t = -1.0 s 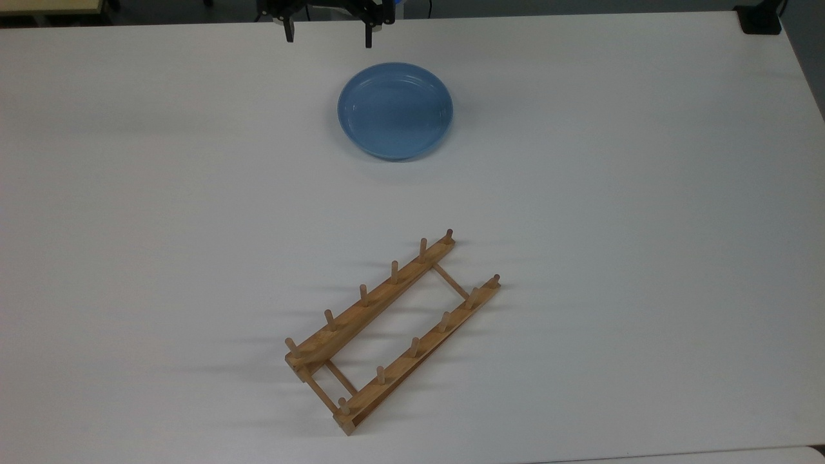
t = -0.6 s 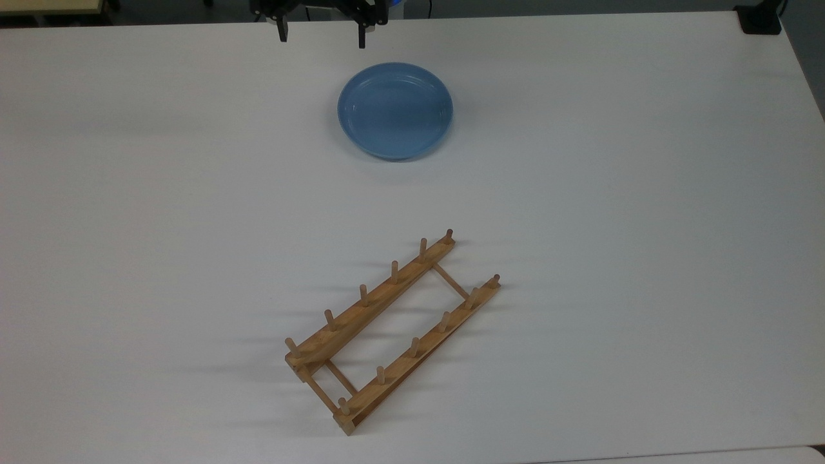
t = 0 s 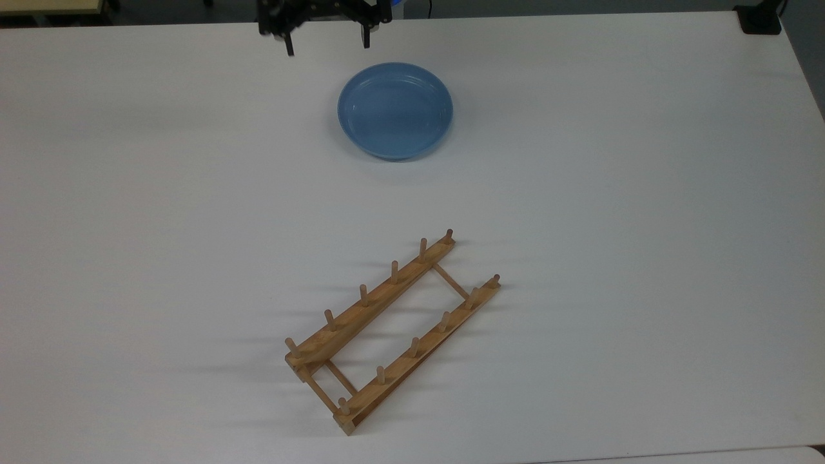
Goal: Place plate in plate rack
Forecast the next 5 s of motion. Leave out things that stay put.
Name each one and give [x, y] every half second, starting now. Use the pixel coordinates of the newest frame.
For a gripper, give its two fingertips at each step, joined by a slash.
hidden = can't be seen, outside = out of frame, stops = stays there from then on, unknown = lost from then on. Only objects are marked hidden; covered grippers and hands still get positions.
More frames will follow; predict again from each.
blue plate: [396, 111] [396, 111] [396, 111] [400, 113] [411, 113] [428, 152] [416, 217] [392, 272] [396, 294] stops
black two-finger gripper: [291, 55]/[366, 48] [317, 111]/[373, 81] [337, 139]/[379, 112] [355, 133]/[364, 126] [354, 118]/[360, 115] [350, 140]/[360, 137] [337, 177]/[348, 175] [321, 214]/[334, 211] [331, 245]/[344, 242] [316, 231]/[376, 258] [328, 193]/[406, 227]

